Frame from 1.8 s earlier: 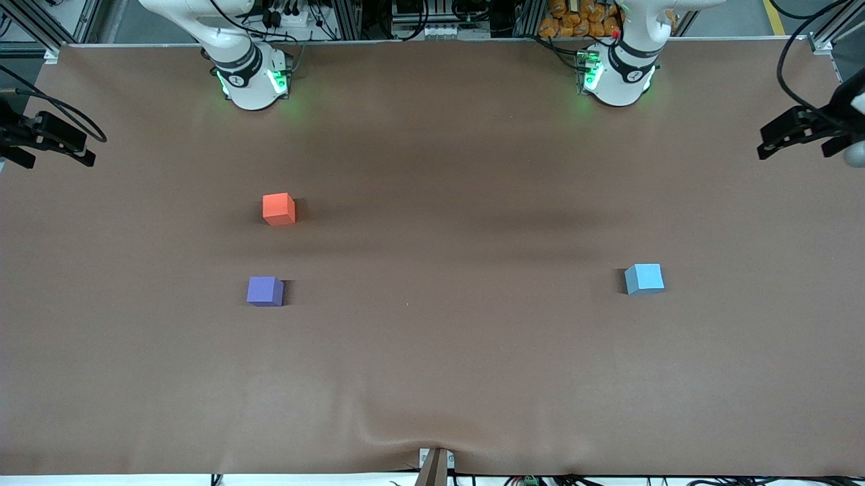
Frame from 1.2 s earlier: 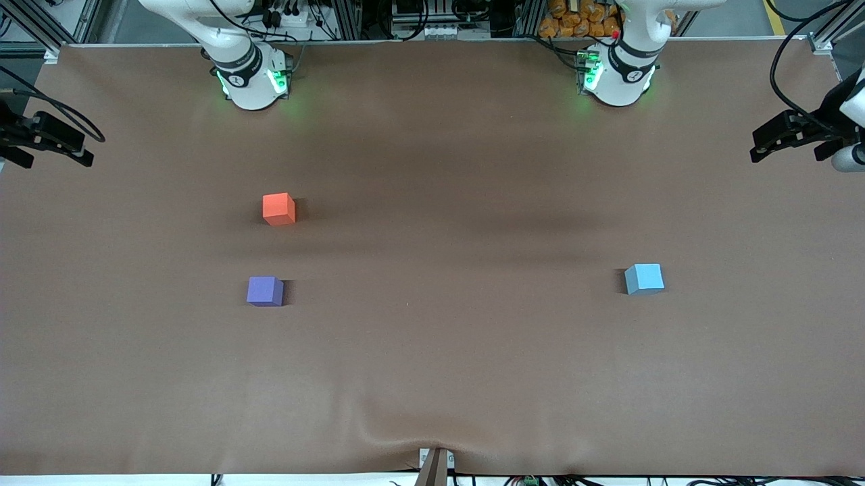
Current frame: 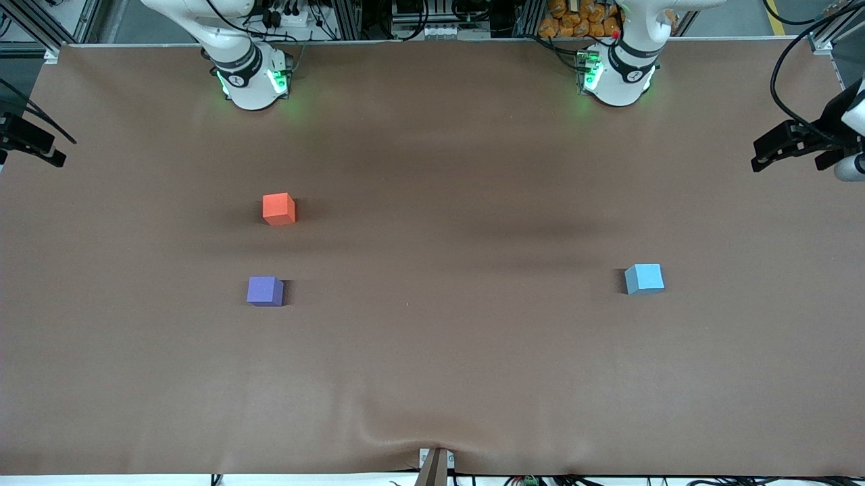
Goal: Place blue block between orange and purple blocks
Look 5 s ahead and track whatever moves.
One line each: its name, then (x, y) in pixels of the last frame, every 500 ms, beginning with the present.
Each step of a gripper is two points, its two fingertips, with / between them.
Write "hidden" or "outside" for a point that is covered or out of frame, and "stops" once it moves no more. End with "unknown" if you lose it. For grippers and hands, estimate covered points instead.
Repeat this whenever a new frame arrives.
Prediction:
light blue block: (643, 278) (643, 278) (643, 278) (643, 278) (643, 278) (643, 278) (643, 278) (643, 278) (607, 280) (559, 283) hidden
robot's left gripper: (756, 168)/(815, 165) (738, 185)/(795, 184) (711, 207)/(765, 208) (668, 239)/(717, 243) (640, 261)/(682, 264) (645, 265)/(684, 266) (636, 276)/(673, 277) (633, 278)/(669, 278) (633, 278)/(654, 279) (574, 281)/(596, 285) (473, 270)/(495, 275)
robot's right gripper: (7, 159)/(61, 162) outside/(45, 161) outside/(40, 162) outside/(40, 162) outside/(40, 162) outside/(40, 162) outside/(40, 162) outside/(40, 162) outside/(38, 162) outside/(20, 168) outside/(35, 179)

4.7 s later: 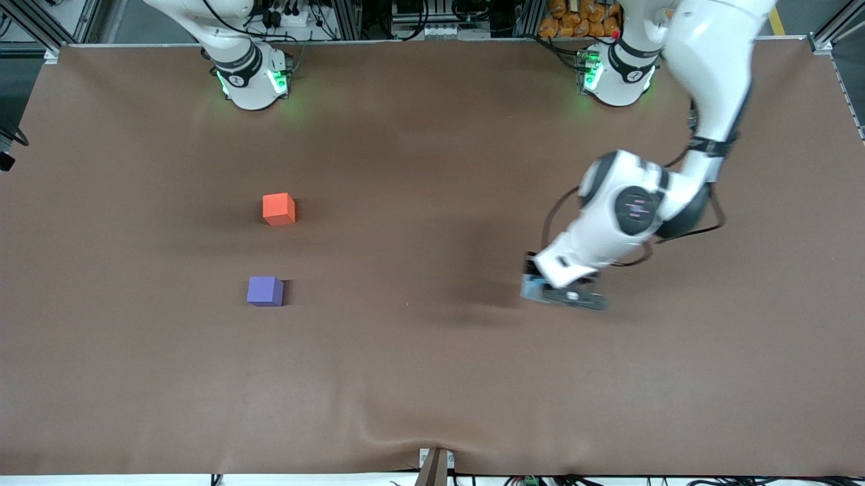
light blue block: (538, 285) hidden hidden hidden (396, 251) (396, 251) (396, 251) (396, 251) (396, 251) (395, 252) (360, 262)
robot's left gripper: (529, 277)/(551, 282) (448, 264)/(469, 268) (420, 259)/(440, 263) (399, 250)/(418, 254) (386, 244)/(408, 248) (392, 243)/(431, 246) (564, 257)/(613, 244) (684, 240)/(735, 225) (722, 223)/(773, 208) (730, 197)/(783, 184) (731, 173)/(785, 163)
robot's right gripper: outside/(9, 167) (16, 190)/(67, 192) (119, 219)/(163, 221) (187, 229)/(229, 239) (219, 222)/(258, 241) (266, 220)/(304, 240) (339, 239)/(376, 252) (371, 242)/(407, 250) (373, 246)/(408, 252) (378, 247)/(404, 253) (365, 258)/(385, 265)

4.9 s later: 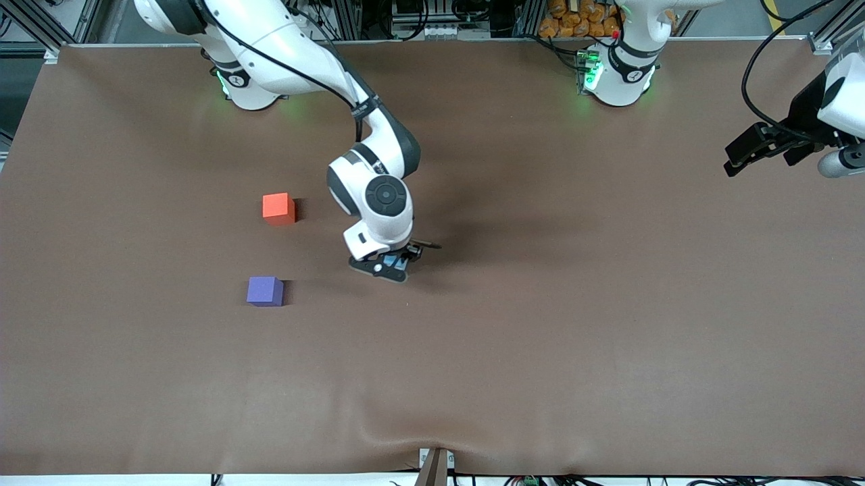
light blue block: (392, 255) (274, 279) (252, 243) (266, 239) (270, 249) stops
robot's left gripper: (730, 172)/(785, 162) (728, 182)/(783, 173) (728, 191)/(783, 183) (727, 192)/(782, 185) (723, 196)/(778, 189) stops
robot's right gripper: (382, 253)/(400, 259) (260, 270)/(282, 277) (234, 241)/(256, 241) (252, 238)/(272, 237) (257, 249)/(277, 247) (253, 253)/(278, 251) (227, 254)/(264, 252) (129, 250)/(172, 247) (81, 223)/(129, 220) (66, 178)/(118, 175) (36, 150)/(94, 146)

